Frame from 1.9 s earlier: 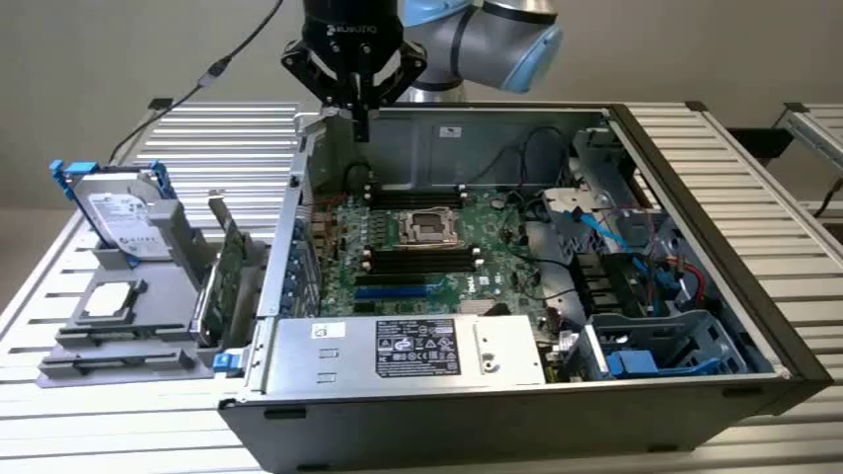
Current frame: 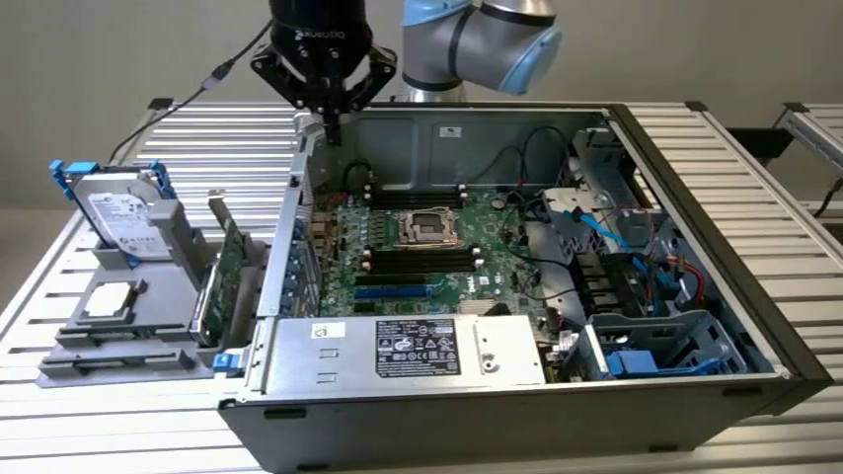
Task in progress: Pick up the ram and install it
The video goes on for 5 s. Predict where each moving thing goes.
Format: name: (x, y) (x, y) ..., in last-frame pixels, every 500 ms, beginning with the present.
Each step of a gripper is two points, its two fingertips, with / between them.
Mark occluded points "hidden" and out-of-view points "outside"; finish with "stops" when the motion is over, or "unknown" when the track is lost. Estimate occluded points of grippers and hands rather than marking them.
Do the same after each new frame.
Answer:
gripper: (332, 140)/(332, 140) (310, 144)/(310, 144) (289, 148)/(288, 148) (267, 150)/(266, 150) (244, 151)/(244, 151) (221, 153)/(220, 153) (198, 157)/(197, 157) (176, 162)/(176, 162) (153, 171)/(153, 171) (128, 181)/(128, 181) (102, 192)/(101, 192)

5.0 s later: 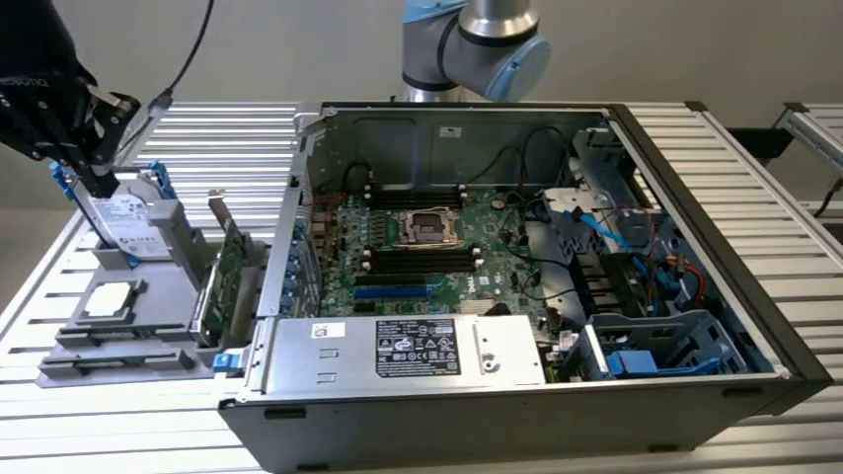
gripper: (102, 192)/(101, 192) (87, 198)/(86, 198) (87, 198)/(86, 198) (87, 198)/(86, 198) (86, 199)/(85, 199) stops

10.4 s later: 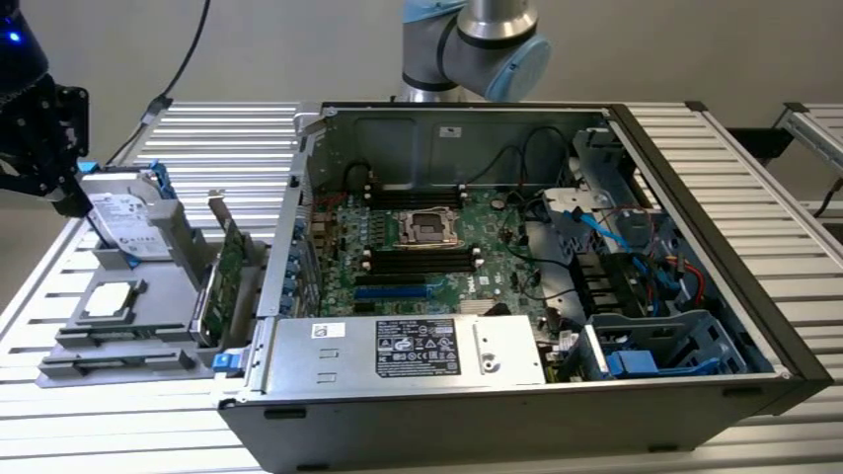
gripper: (75, 212)/(74, 213) (75, 214)/(74, 214) (73, 215)/(73, 215) (78, 210)/(69, 222) (78, 214)/(67, 230) (78, 223)/(68, 239) (78, 232)/(68, 248) (78, 243)/(68, 259) (74, 257)/(64, 273) (73, 270)/(63, 287) (76, 279)/(66, 296)

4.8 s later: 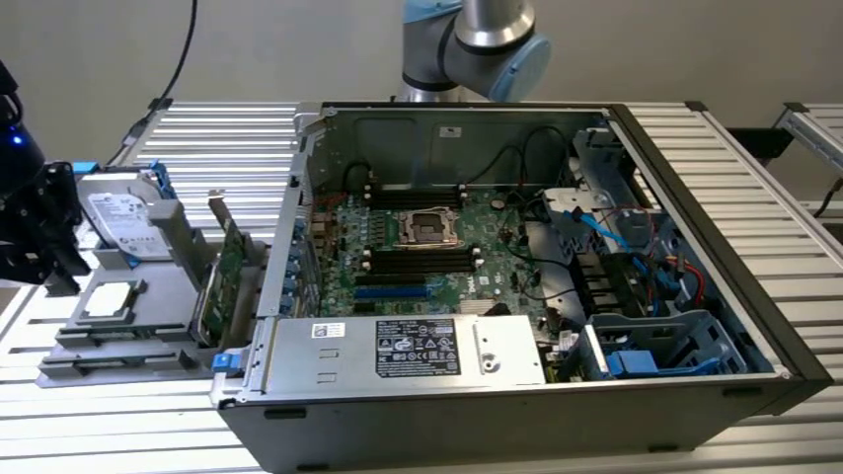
gripper: (75, 276)/(65, 293) (78, 284)/(69, 301) (82, 291)/(73, 309) (86, 299)/(77, 317) (93, 309)/(85, 326) (100, 319)/(92, 337) (105, 326)/(98, 344) (110, 331)/(102, 348) (114, 336)/(106, 354) (117, 343)/(110, 360) (121, 347)/(114, 365)

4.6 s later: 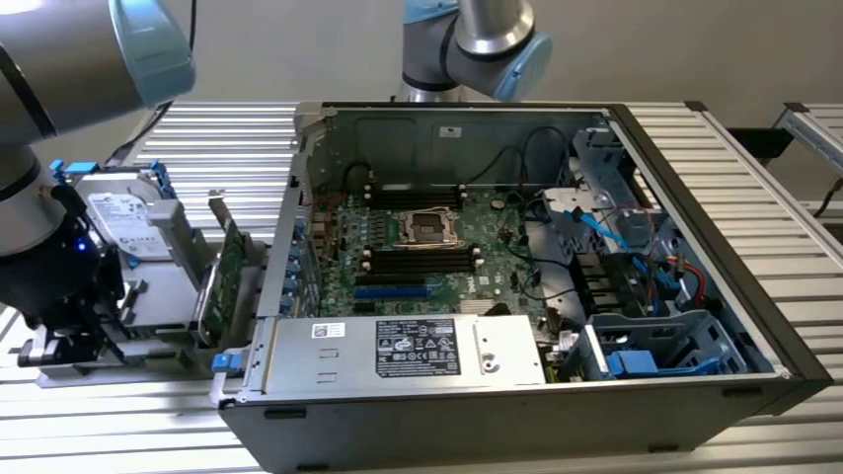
gripper: (118, 344)/(110, 361) (122, 348)/(115, 365) (123, 352)/(116, 370) (125, 356)/(119, 373) stops

